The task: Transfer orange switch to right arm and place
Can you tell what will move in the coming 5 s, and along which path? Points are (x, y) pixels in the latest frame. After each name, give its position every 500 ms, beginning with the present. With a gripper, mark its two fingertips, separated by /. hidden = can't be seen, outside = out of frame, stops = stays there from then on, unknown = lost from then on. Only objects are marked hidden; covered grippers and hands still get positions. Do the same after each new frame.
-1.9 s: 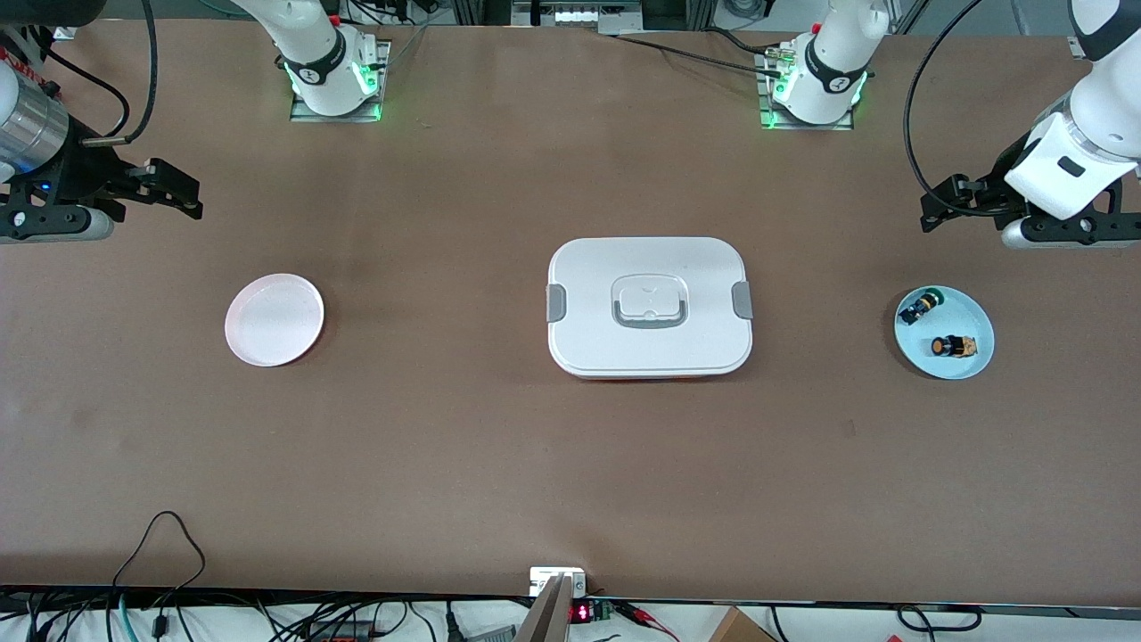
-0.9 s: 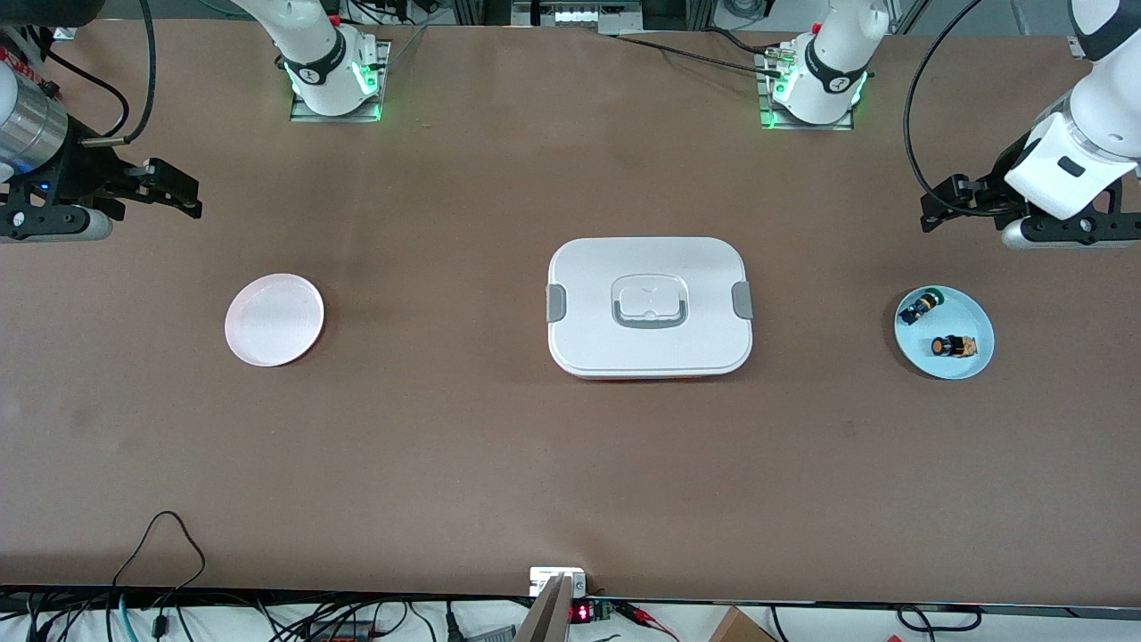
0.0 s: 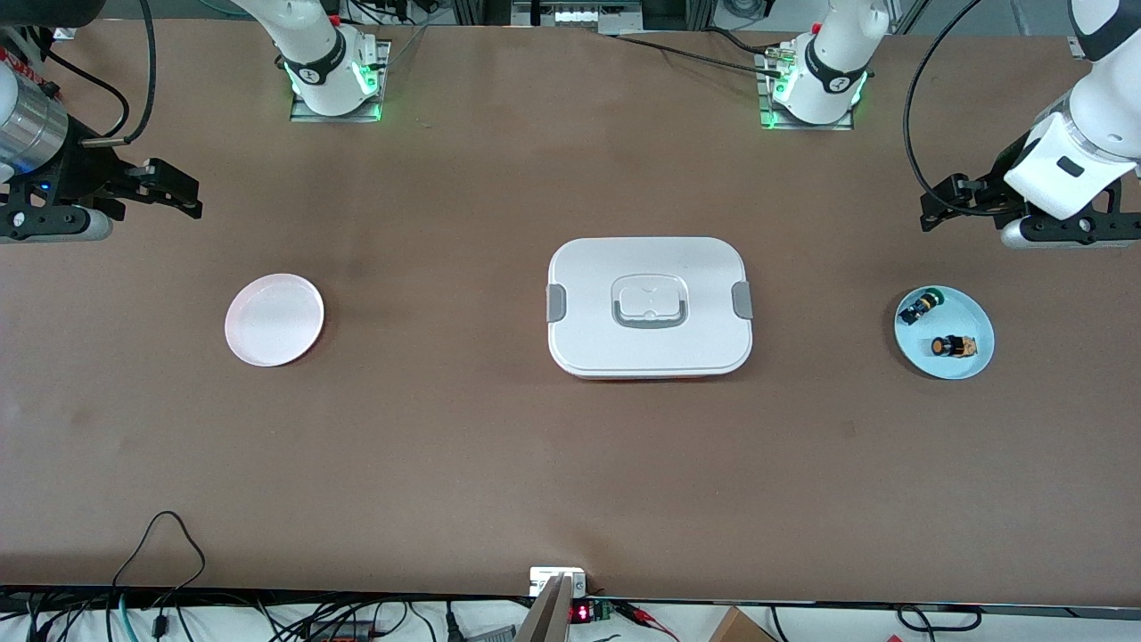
robot's left gripper: (924, 225)/(992, 224) (924, 224)/(992, 223) (923, 222)/(991, 221) (913, 237)/(979, 236) (941, 251)/(1003, 244) (945, 309)/(999, 308) (941, 330)/(992, 333) (928, 343)/(977, 346) stops
robot's right gripper: (125, 214)/(195, 213) (130, 219)/(200, 218) (158, 238)/(226, 235) (177, 242)/(247, 237) (182, 242)/(251, 237) stops

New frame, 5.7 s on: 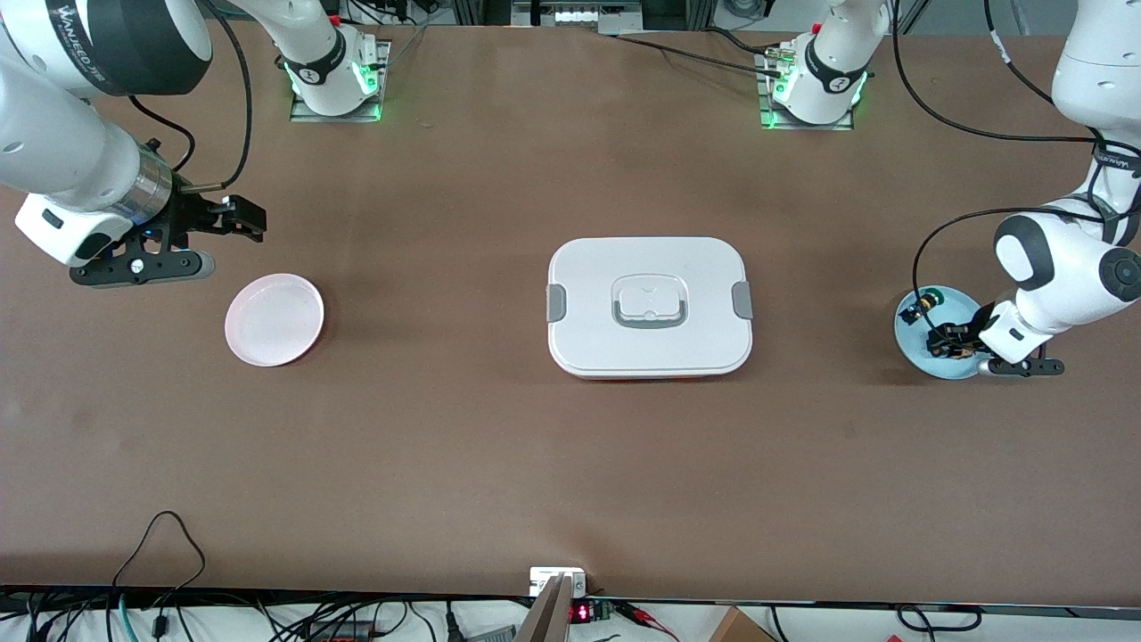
orange and black switch: (952, 344) (950, 336) (932, 328) (860, 303) (759, 264) (648, 237) (564, 227) (521, 222) (497, 218) stops
robot's left gripper: (931, 347)/(964, 348) (938, 336)/(970, 338) (917, 325)/(946, 332) (845, 291)/(856, 309) (752, 237)/(747, 271) (651, 210)/(636, 253) (564, 198)/(553, 248) (488, 188)/(488, 241) stops
robot's right gripper: (187, 242)/(255, 236) (188, 242)/(256, 236) (223, 226)/(285, 217) (303, 207)/(357, 189) (371, 211)/(406, 190) (422, 223)/(432, 211) (422, 227)/(417, 243) (463, 217)/(463, 241) (482, 215)/(482, 243) (495, 211)/(497, 238) (511, 217)/(512, 235)

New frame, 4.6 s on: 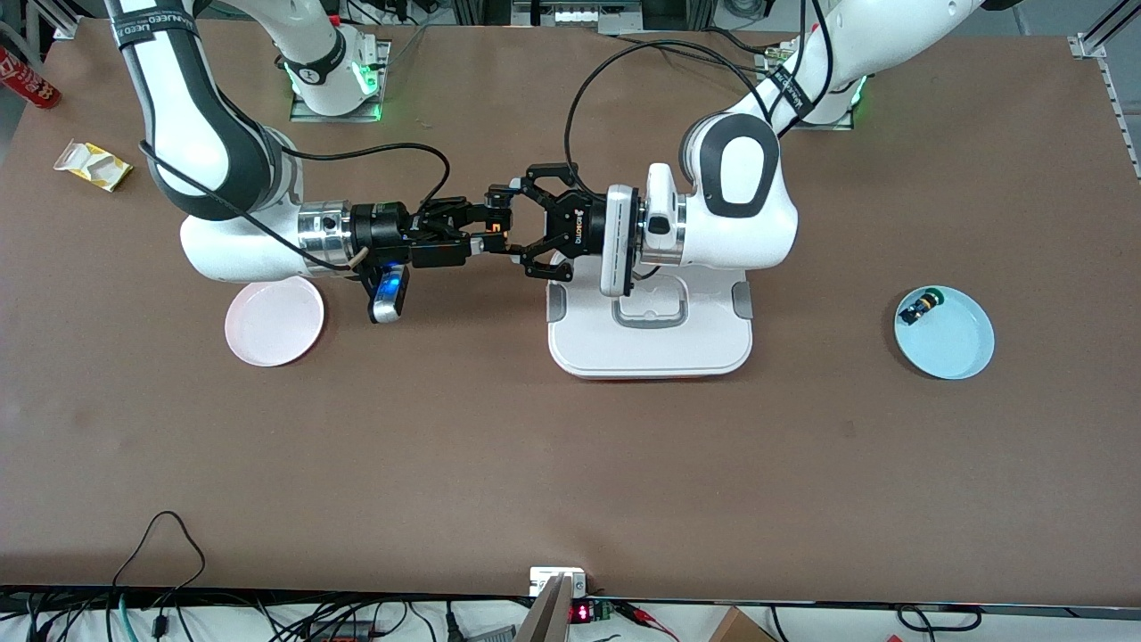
orange and black switch: (497, 218) (497, 217) (497, 216) (497, 216) (480, 214) (420, 211) (360, 216) hidden hidden hidden hidden
robot's left gripper: (489, 193)/(489, 245) (488, 192)/(489, 244) (491, 188)/(491, 248) (498, 187)/(499, 257) (527, 187)/(523, 258) (578, 176)/(578, 241) (616, 177)/(630, 234) (712, 184)/(749, 228) (801, 232)/(861, 260) (870, 268)/(937, 277) (903, 251)/(970, 251)
robot's right gripper: (501, 212)/(503, 239) (511, 219)/(512, 233) (511, 218)/(512, 231) (512, 216)/(513, 228) (498, 216)/(501, 225) (424, 213)/(431, 216) (362, 227)/(376, 219) (274, 283)/(289, 264) (264, 314)/(272, 292) (258, 323)/(264, 302) (255, 330)/(260, 311)

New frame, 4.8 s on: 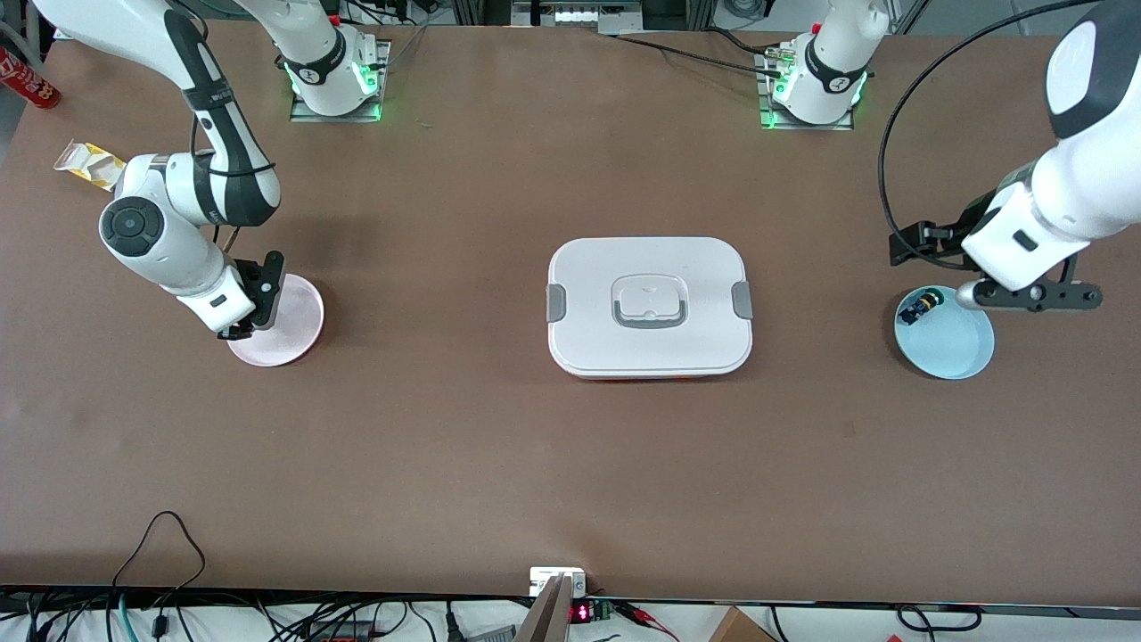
robot's left gripper: (893, 258)/(960, 260) (905, 244)/(972, 245) (903, 245)/(970, 246) (903, 244)/(971, 245) (903, 244)/(971, 245) (902, 244)/(970, 245) (902, 244)/(970, 245) (901, 240)/(969, 241) (901, 240)/(969, 241) (908, 241)/(977, 241) (915, 246)/(985, 246)
robot's right gripper: (256, 327)/(261, 308) (262, 331)/(267, 312) (279, 328)/(283, 310) (266, 344)/(276, 309) (239, 348)/(267, 302) (240, 303)/(284, 274) (229, 261)/(282, 249) (167, 237)/(235, 223) (109, 226)/(179, 226) (126, 232)/(192, 230) (96, 208)/(167, 205)

